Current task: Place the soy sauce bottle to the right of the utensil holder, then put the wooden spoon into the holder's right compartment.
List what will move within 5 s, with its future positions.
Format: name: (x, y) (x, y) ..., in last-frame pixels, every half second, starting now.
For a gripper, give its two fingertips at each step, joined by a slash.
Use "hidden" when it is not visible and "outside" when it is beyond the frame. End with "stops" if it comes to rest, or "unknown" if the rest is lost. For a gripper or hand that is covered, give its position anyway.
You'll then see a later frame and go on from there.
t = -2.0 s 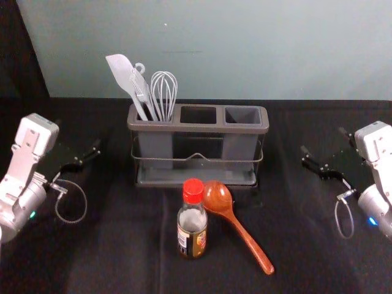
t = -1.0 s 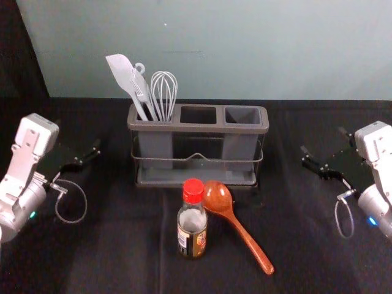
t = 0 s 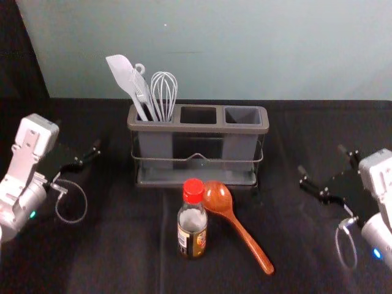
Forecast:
soy sauce bottle with red cap: (192, 221) (192, 221) (192, 221) (192, 221) (192, 221) (192, 221) (192, 221) (192, 221) (193, 219) (215, 205) (274, 184)
robot's right gripper: (304, 170)/(341, 149) (275, 198)/(313, 174) (239, 214)/(274, 185) (201, 220)/(234, 185) (181, 213)/(212, 178) (176, 212)/(206, 178) (177, 208)/(207, 174) (175, 205)/(203, 174) (182, 197)/(196, 182) (204, 181)/(216, 168) (278, 155)/(292, 145)

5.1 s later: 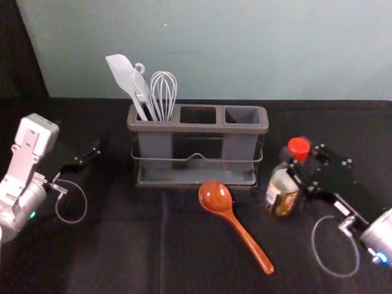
soy sauce bottle with red cap: (287, 179) (298, 159) (292, 151) (285, 146) (284, 142) (285, 144) (282, 146) stops
robot's right gripper: (288, 151)/(302, 143) (300, 131)/(314, 123) (295, 122)/(308, 116) (289, 116)/(302, 111) (288, 113)/(301, 107) (289, 114)/(302, 109) (287, 116)/(299, 111) (285, 113)/(311, 102) (278, 116)/(315, 95) (250, 165)/(286, 142) (237, 187)/(271, 164)

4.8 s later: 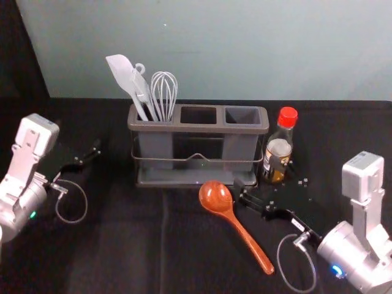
robot's right gripper: (238, 183)/(272, 161) (237, 185)/(271, 163) (238, 184)/(272, 162) (229, 194)/(262, 170) (221, 207)/(252, 184) (208, 211)/(237, 189) (202, 211)/(231, 190) (200, 210)/(228, 189) (197, 211)/(226, 189) (199, 210)/(223, 192) (199, 211)/(223, 191)

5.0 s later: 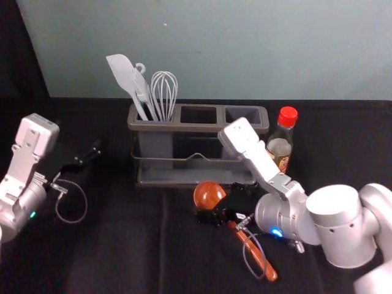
wooden spoon: (230, 224) (258, 191) (286, 158) (303, 139) (302, 136) (288, 108) (265, 64) (250, 47) (239, 53) (235, 78) (235, 90)
robot's right gripper: (199, 211)/(223, 191) (220, 197)/(248, 176) (258, 135)/(297, 110) (273, 120)/(322, 92) (272, 120)/(320, 92) (259, 89)/(306, 58) (237, 49)/(275, 20) (227, 26)/outside (216, 33)/(251, 11) (214, 58)/(247, 39) (218, 77)/(250, 58)

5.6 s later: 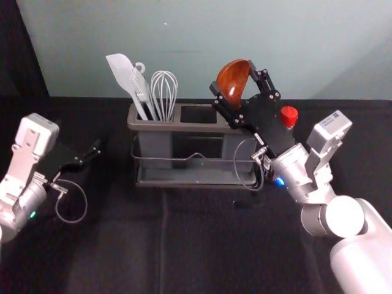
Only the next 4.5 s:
wooden spoon: (235, 104) (237, 110) (235, 112) (233, 112) stops
robot's right gripper: (216, 84)/(247, 65) (220, 72)/(260, 50) (248, 12)/outside outside (340, 36)/(389, 15) (328, 97)/(370, 79) (315, 129)/(355, 114) (318, 118)/(357, 104) stops

